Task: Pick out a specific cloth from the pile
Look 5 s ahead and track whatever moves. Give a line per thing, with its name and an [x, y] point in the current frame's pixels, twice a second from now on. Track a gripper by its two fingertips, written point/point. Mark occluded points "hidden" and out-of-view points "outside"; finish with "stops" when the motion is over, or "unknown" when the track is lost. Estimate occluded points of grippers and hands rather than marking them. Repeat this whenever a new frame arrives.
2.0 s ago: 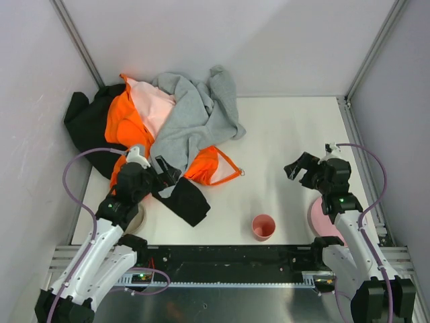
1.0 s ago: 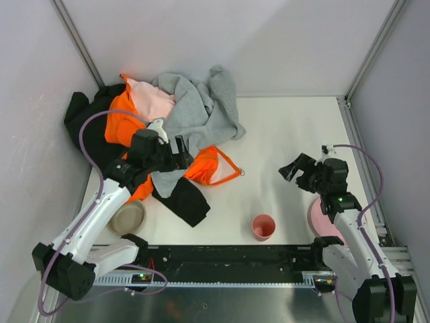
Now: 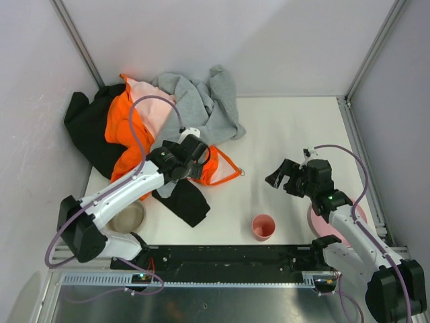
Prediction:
orange jacket with pale lining: [155, 138] [155, 138] [155, 138] [153, 138] [152, 137] [150, 137] [151, 137] [151, 137] [153, 134] [154, 124] [158, 135]
gray sweatshirt: [197, 120] [197, 120] [197, 120] [197, 120] [197, 120] [197, 119] [197, 119] [197, 118] [203, 109] [209, 100] [210, 106]
robot's left gripper: [169, 165]/[193, 170] [191, 160]/[213, 168] [196, 172]/[216, 180] [199, 180]/[202, 182] [193, 163]/[194, 163] [168, 164]/[181, 167] [174, 168]/[189, 173] [185, 170]/[185, 170] [187, 133]/[187, 133] [184, 81]/[184, 81] [194, 120]/[194, 120]
robot's right gripper: [267, 178]/[284, 184] [268, 179]/[285, 185] [269, 182]/[287, 187] [269, 182]/[287, 188] [268, 184]/[286, 190] [267, 185]/[284, 191] stops

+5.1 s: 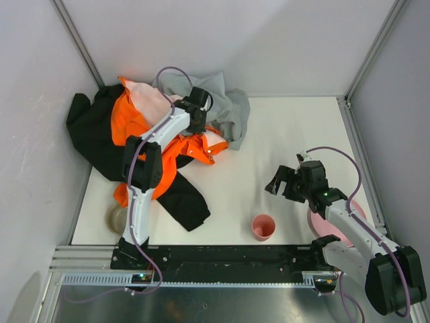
black cloth with drawstrings: [173, 188] [173, 188] [173, 188] [173, 188] [173, 188] [175, 188] [176, 188] [177, 188] [174, 178] [167, 155] [163, 136]
orange jacket with pale lining: [159, 139] [160, 139] [163, 141] [163, 141] [163, 141] [163, 141] [163, 140] [163, 140] [165, 137] [172, 133] [181, 132]
large black garment: [100, 132] [100, 132] [100, 132] [100, 132] [100, 132] [100, 132] [100, 132] [100, 132] [99, 129] [100, 122] [106, 119]
robot's left gripper: [198, 133]/[198, 133] [193, 130]/[213, 131] [176, 127]/[197, 123] [168, 181]/[188, 173] [169, 215]/[185, 201] [165, 215]/[179, 198] [165, 206]/[177, 189] [173, 197]/[175, 194] [169, 183]/[169, 182] [162, 129]/[162, 128] [159, 103]/[159, 103]

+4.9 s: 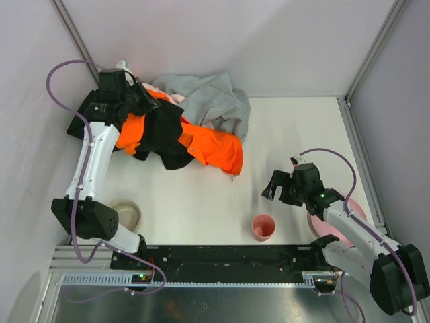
orange jacket with pale lining: [180, 133] [185, 129] [189, 131] [189, 133] [186, 132] [185, 131] [183, 130] [184, 130] [185, 130] [185, 131] [188, 124]
large black garment: [105, 120] [110, 116] [113, 119] [115, 121] [117, 123] [118, 124] [118, 124] [118, 124] [118, 122] [118, 121] [119, 118]
robot's left gripper: [159, 104]/[160, 104] [164, 83]/[164, 83] [178, 110]/[179, 110] [175, 112]/[186, 108] [160, 90]/[181, 82] [158, 126]/[178, 117] [164, 180]/[183, 171] [171, 167]/[189, 157] [179, 151]/[197, 142] [189, 148]/[190, 148] [190, 131]/[190, 131]

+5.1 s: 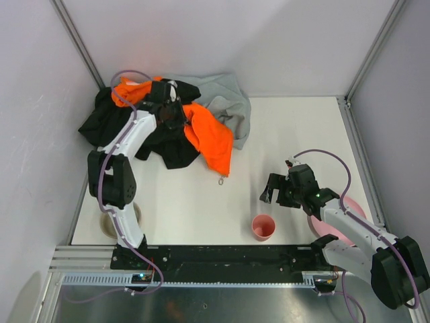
black cloth with drawstrings: [169, 137] [168, 133] [166, 135] [165, 137] [165, 137] [164, 137] [163, 137] [164, 137] [167, 138] [175, 142] [190, 143]
orange jacket with pale lining: [189, 123] [185, 99] [181, 106] [173, 116] stops
robot's left gripper: [189, 124]/[189, 124] [176, 82]/[177, 82] [170, 97]/[170, 97] [166, 117]/[167, 117] [166, 121]/[167, 121] [166, 121]/[167, 121] [167, 121]/[167, 121] [167, 122]/[167, 121] [167, 122]/[167, 122] stops
robot's right gripper: [261, 197]/[280, 199] [261, 197]/[280, 199] [253, 195]/[272, 197] [220, 181]/[239, 180] [190, 177]/[209, 177] [161, 168]/[181, 168] [169, 159]/[184, 160] [176, 161]/[176, 161] [183, 156]/[183, 156] [197, 143]/[197, 143] [218, 121]/[218, 121]

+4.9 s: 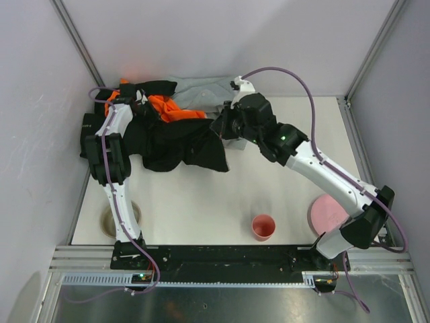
black cloth with drawstrings: [186, 144] [203, 139] [224, 136] [292, 128] [341, 134] [321, 127] [332, 124] [323, 148] [317, 153] stops
orange jacket with pale lining: [171, 114] [171, 117] [173, 119] [177, 123] [177, 123] [177, 123] [177, 123] stops
robot's left gripper: [167, 125]/[167, 125] [167, 127]/[167, 126] [167, 128]/[167, 127] [167, 128]/[167, 127] [167, 128]/[167, 127] [166, 128]/[167, 127] [166, 128]/[167, 127] [164, 132]/[171, 125] [158, 141]/[173, 129] [158, 140]/[172, 131] [162, 152]/[175, 144]
robot's right gripper: [214, 123]/[214, 123] [227, 104]/[227, 104] [246, 86]/[246, 86] [320, 61]/[320, 61] [378, 56]/[378, 56] [372, 50]/[372, 50] [357, 79]/[357, 79] [316, 132]/[316, 132] [296, 166]/[296, 166] [293, 172]/[293, 172] [284, 166]/[300, 172]

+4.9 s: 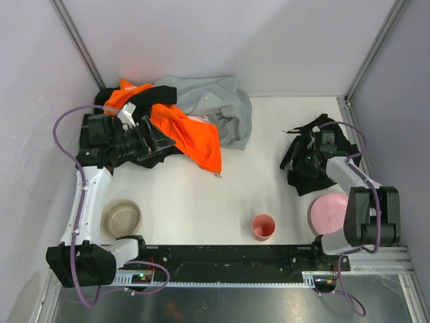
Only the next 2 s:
robot's left gripper: [162, 150]/[175, 142] [163, 160]/[177, 154] [158, 175]/[180, 174] [138, 169]/[164, 168] [133, 166]/[159, 164]
robot's right gripper: [286, 168]/[300, 172] [267, 168]/[287, 171] [261, 176]/[282, 176] [278, 170]/[299, 170] [287, 173]/[309, 172]

